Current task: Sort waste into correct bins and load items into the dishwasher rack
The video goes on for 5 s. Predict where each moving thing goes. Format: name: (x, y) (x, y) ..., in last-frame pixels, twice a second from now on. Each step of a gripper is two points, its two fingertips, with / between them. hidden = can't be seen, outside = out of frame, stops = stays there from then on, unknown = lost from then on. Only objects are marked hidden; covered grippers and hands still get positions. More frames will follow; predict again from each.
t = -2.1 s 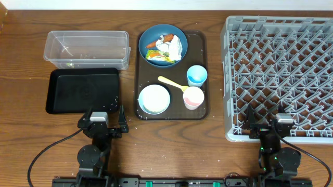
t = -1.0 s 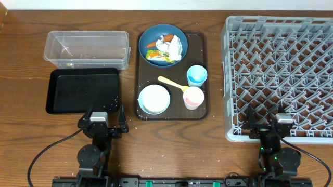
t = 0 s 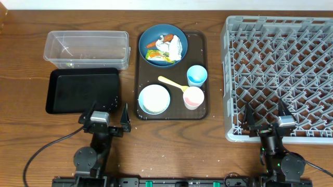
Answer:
crumpled white napkin: (171, 47) (171, 47) (171, 47) (171, 47) (170, 49) (170, 51) (170, 49) (164, 45) (132, 37) (105, 43) (104, 55)
robot's left gripper: (95, 101)/(124, 103) (93, 68)/(125, 73) (123, 26)/(152, 32) (160, 25)/(184, 33) (161, 45)/(182, 44) (157, 52)/(176, 50) (167, 53)/(167, 53) (163, 35)/(164, 35) (121, 29)/(122, 29) (95, 40)/(98, 38) (89, 43)/(104, 35)
robot's right gripper: (247, 103)/(277, 99) (251, 89)/(284, 83) (243, 72)/(271, 67) (237, 79)/(262, 75) (236, 83)/(261, 80) stops

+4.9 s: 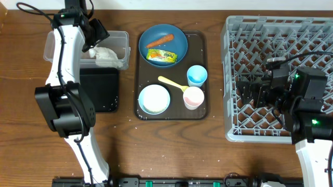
yellow-green snack wrapper: (162, 56) (162, 56) (162, 56) (165, 56) (165, 54) (148, 36) (110, 33) (109, 45) (110, 47) stops
robot's left gripper: (89, 44)/(103, 35) (123, 38)/(141, 35) (149, 45)/(168, 48) (153, 56)/(163, 58) (158, 55)/(158, 55) (141, 32)/(141, 32) (87, 38)/(88, 38) (85, 47)/(103, 42) (140, 29)/(157, 36) (148, 35)/(162, 46) (153, 41)/(163, 49)

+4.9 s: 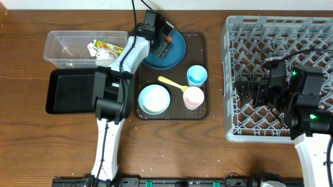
orange carrot: (158, 43) (154, 38) (149, 33) (102, 51) (87, 87) (89, 100) stops
pink cup: (193, 98) (193, 98) (193, 98) (193, 98) (193, 98) (193, 98) (193, 98) (193, 98) (193, 98) (194, 98) (183, 81)
robot's left gripper: (152, 40)/(164, 50) (157, 46)/(160, 48) (152, 36)/(156, 37) (90, 59)/(94, 57) (83, 93)/(84, 89) (87, 103)/(90, 91) (87, 77)/(101, 64) (147, 70)/(166, 70) (177, 89)/(194, 94) (184, 94)/(187, 95) (175, 84)/(176, 84)

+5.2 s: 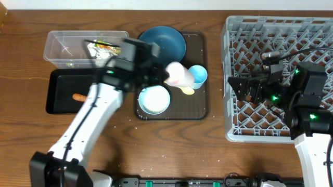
pink cup: (180, 75) (184, 64) (184, 67) (188, 61) (231, 43) (253, 51) (255, 61) (246, 71) (243, 77) (242, 79) (241, 79)
robot's left gripper: (166, 73)/(167, 73) (173, 60)/(173, 60) (174, 64)/(174, 64) (174, 65)/(175, 64) (153, 65)/(160, 63) (144, 73)/(153, 72) (141, 75)/(150, 73) (140, 75)/(149, 73) (140, 76)/(149, 74) (143, 72)/(153, 71) (173, 69)/(185, 70)
robot's right gripper: (227, 78)/(248, 71) (197, 87)/(209, 63) (183, 82)/(189, 63) (188, 75)/(193, 59) (229, 52)/(240, 48) (261, 51)/(278, 54) (248, 69)/(263, 73) (242, 69)/(257, 71) (241, 75)/(256, 77) (236, 71)/(262, 74) (242, 54)/(271, 57)

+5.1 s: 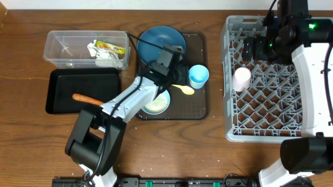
light blue cup: (198, 76) (200, 79) (201, 83) (188, 70) (179, 66) (170, 62) (168, 61) (170, 60) (189, 54) (214, 71) (240, 88)
robot's left gripper: (177, 71)/(189, 72) (185, 73)/(196, 75) (193, 79)/(194, 79) (177, 63)/(178, 63) (178, 69)/(178, 68) (162, 59)/(162, 59) (164, 61)/(164, 61) (163, 62)/(164, 61) (160, 59)/(163, 58) (144, 73)/(150, 70) (134, 75)/(142, 73)
robot's right gripper: (242, 55)/(271, 57) (242, 55)/(271, 58) (242, 57)/(271, 59) (206, 51)/(226, 45) (188, 59)/(192, 44) (185, 67)/(183, 48) (172, 72)/(170, 54) (168, 72)/(167, 58) (198, 51)/(205, 45) (243, 71)/(258, 73) (251, 91)/(268, 93)

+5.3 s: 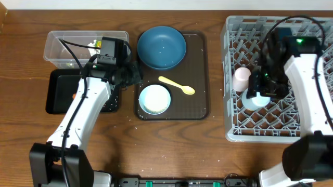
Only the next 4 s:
light blue cup: (255, 98) (246, 104) (242, 107) stops
robot's left gripper: (133, 76)/(141, 73) (133, 76)/(141, 74) (133, 79)/(141, 77) (152, 86)/(160, 87) (169, 94)/(177, 97) (168, 96)/(176, 99) (166, 99)/(173, 102) (162, 104)/(169, 108) (164, 105)/(165, 106)
robot's right gripper: (249, 97)/(264, 99) (237, 103)/(261, 107) (237, 83)/(264, 87) (217, 63)/(243, 63) (217, 64)/(243, 64) (229, 64)/(255, 66) stops

